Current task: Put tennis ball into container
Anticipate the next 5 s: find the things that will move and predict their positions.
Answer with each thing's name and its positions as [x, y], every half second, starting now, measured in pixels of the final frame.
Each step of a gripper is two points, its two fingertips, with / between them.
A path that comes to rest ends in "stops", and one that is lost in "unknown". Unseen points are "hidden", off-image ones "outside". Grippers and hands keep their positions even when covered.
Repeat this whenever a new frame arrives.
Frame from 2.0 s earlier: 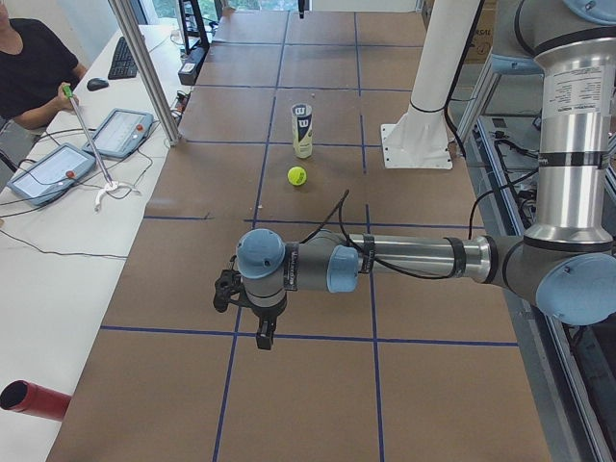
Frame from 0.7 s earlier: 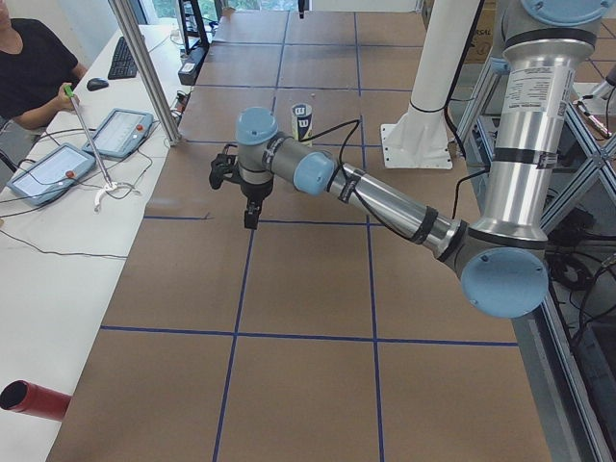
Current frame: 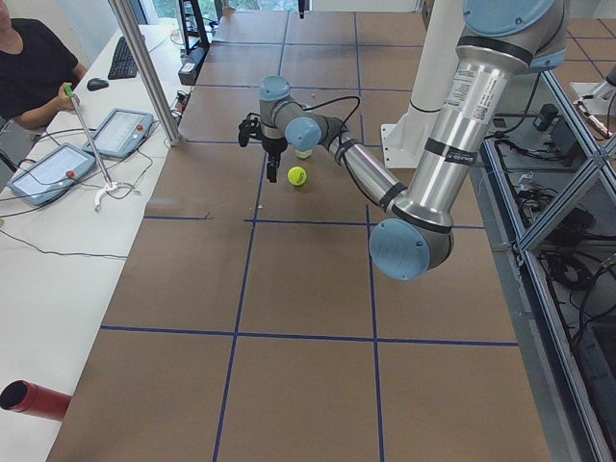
yellow tennis ball: [296, 176] [296, 176] [296, 176] [296, 176] [296, 176] [296, 176] [296, 176] [296, 175] [294, 164] [290, 137] [292, 113]
left gripper: [271, 182]/[273, 172] [282, 182]/[283, 172] [292, 182]/[292, 172] [299, 182]/[299, 172] [297, 183]/[298, 173] [295, 184]/[296, 174] [295, 184]/[296, 174] [296, 182]/[296, 173] [293, 170]/[294, 162] [291, 143]/[291, 134] [293, 118]/[292, 110]

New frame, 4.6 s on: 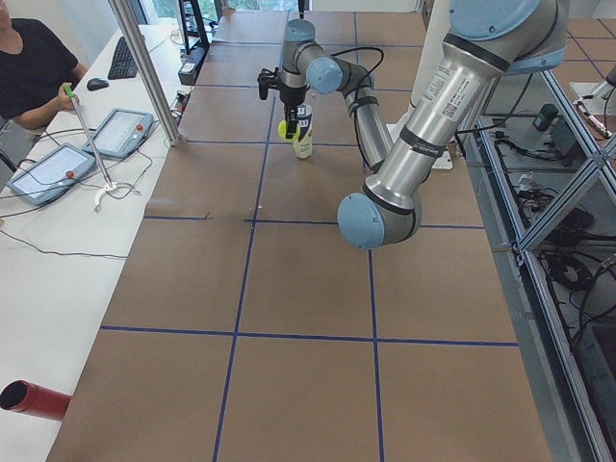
yellow tennis ball: [289, 130] [293, 106] [296, 98] [299, 99] [301, 100] [302, 103] [302, 109] [301, 114] hidden hidden hidden
left gripper: [290, 136]/[290, 127] [295, 112]/[293, 103] [298, 103]/[296, 95] [300, 104]/[298, 95] [302, 105]/[300, 96] [303, 106]/[301, 97] [303, 107]/[301, 97] [302, 109]/[301, 98] [273, 139]/[275, 128] [242, 173]/[246, 162] [246, 253]/[252, 239]

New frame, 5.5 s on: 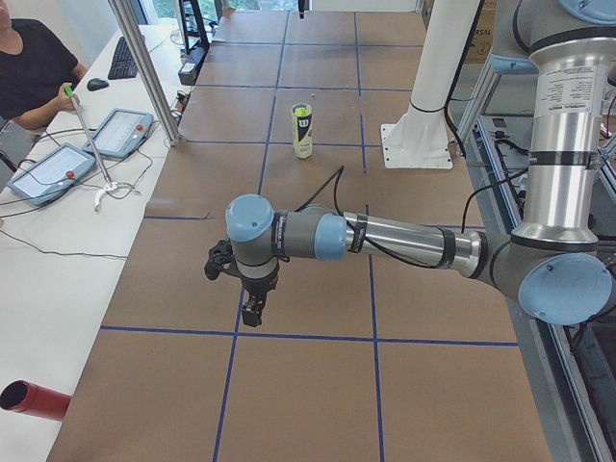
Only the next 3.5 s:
left gripper: [250, 325]/[257, 309] [254, 336]/[261, 319] [258, 346]/[264, 329] [263, 353]/[268, 336] [268, 356]/[272, 339] [271, 358]/[274, 341] stops

